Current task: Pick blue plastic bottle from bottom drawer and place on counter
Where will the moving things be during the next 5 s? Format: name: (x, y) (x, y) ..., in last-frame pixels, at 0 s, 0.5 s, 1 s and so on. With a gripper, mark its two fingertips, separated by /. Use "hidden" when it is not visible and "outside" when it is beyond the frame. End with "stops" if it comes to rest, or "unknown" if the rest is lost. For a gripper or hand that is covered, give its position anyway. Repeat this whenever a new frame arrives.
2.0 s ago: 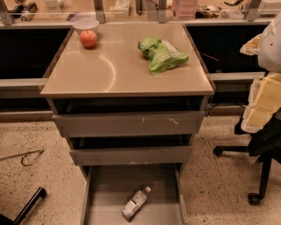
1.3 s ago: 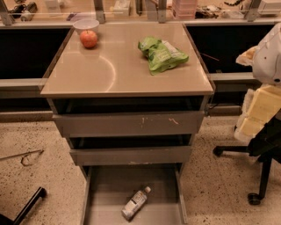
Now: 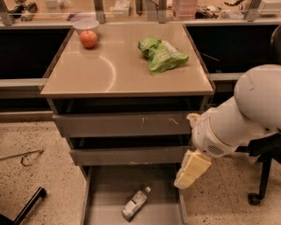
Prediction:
robot gripper: (187, 116)/(179, 186) (172, 145)/(162, 207) (167, 154)/(156, 211) (164, 154)/(153, 210) (159, 165)/(150, 217) (157, 175)/(149, 223) (152, 176)/(145, 223) (146, 176)/(142, 221) (144, 175)/(142, 220) (141, 178)/(142, 221) (139, 181)/(143, 222)

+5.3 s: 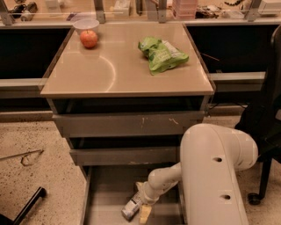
clear plastic bottle with blue label: (136, 204) (136, 204) (136, 204) (136, 204) (136, 204) (136, 204) (136, 205) (136, 206) (137, 201) (139, 193) (141, 185)
robot gripper: (137, 183)/(143, 222) (135, 182)/(139, 222) (131, 181)/(134, 220) (130, 183)/(133, 221) (129, 185)/(133, 222) (128, 187)/(133, 223) (127, 192)/(131, 221) (126, 198)/(129, 219) (127, 195)/(129, 213) (129, 186)/(130, 204) (131, 177)/(131, 196)

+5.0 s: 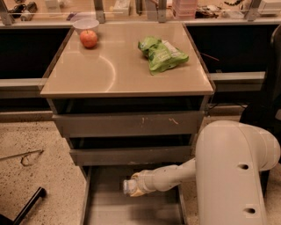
clear plastic bottle with blue label: (141, 185) (141, 181) (142, 178) (141, 175) (138, 174) (135, 173) (127, 178) (123, 180) (131, 169) (136, 159) (135, 148)
robot gripper: (131, 177)/(131, 196) (131, 173)/(131, 193) (131, 169)/(132, 190) (130, 166)/(131, 187) (127, 164)/(127, 187) (124, 162)/(124, 186) (114, 168)/(115, 193) (109, 170)/(110, 197) (116, 157)/(117, 185) (119, 147)/(120, 177) (117, 136)/(119, 166)

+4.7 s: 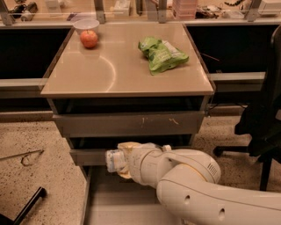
clear plastic bottle with blue label: (135, 157) (134, 143) (130, 113) (124, 85) (118, 80) (111, 74) (102, 80) (100, 78) (97, 75) (90, 36) (89, 25)
robot gripper: (118, 145)/(119, 175) (117, 132)/(119, 162) (113, 101)/(115, 131) (108, 72)/(110, 103) (102, 67)/(104, 98) (95, 63)/(99, 92) (86, 70)/(90, 97) (84, 69)/(88, 96) (82, 66)/(86, 94) (74, 22)/(78, 52) (73, 10)/(77, 40)

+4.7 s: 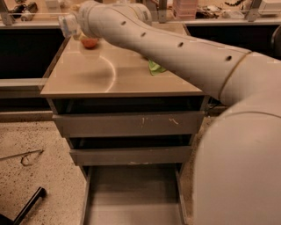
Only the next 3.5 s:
clear plastic bottle with blue label: (88, 22) (90, 26) (91, 29) (95, 38) (102, 57) (102, 58) (101, 56) (95, 57)
robot gripper: (71, 8)/(76, 38) (74, 11)/(78, 41) (77, 15)/(80, 44) (81, 24)/(83, 51) (90, 44)/(90, 68) (89, 44)/(89, 68) (89, 42)/(88, 66) (91, 33)/(91, 71)

